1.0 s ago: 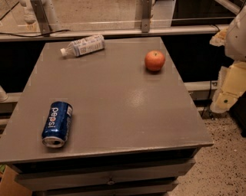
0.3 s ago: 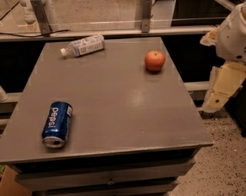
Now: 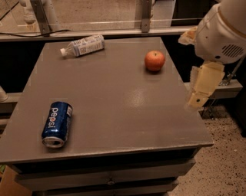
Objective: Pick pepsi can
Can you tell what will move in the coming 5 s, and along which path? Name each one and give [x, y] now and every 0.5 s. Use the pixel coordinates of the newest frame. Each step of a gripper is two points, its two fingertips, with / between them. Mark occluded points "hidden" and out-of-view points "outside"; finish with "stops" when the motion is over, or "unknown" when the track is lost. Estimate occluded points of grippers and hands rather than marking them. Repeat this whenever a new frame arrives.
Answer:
robot gripper: [179, 41]/[191, 109] [146, 38]/[167, 109] [123, 38]/[153, 109] [102, 47]/[141, 109] [78, 64]/[126, 115] [59, 79]/[115, 123] [48, 86]/[108, 126] [41, 89]/[103, 127] [33, 91]/[98, 127] [24, 91]/[92, 119] [22, 97]/[89, 117]

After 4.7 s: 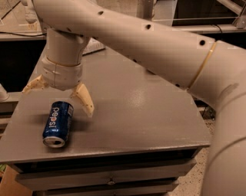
blue pepsi can: [57, 124] [57, 124] [53, 125] [46, 126] [39, 127] [41, 129] [56, 114] [71, 98] [70, 91] [70, 77] [74, 56]
robot gripper: [23, 93]/[90, 117] [22, 98]/[89, 117] [24, 104]/[81, 119] [28, 109]/[69, 122] [31, 114]/[58, 125] [37, 116]/[61, 127] [53, 101]/[77, 115] [69, 87]/[91, 102] [69, 79]/[90, 96] [71, 64]/[89, 83] [77, 44]/[91, 64]

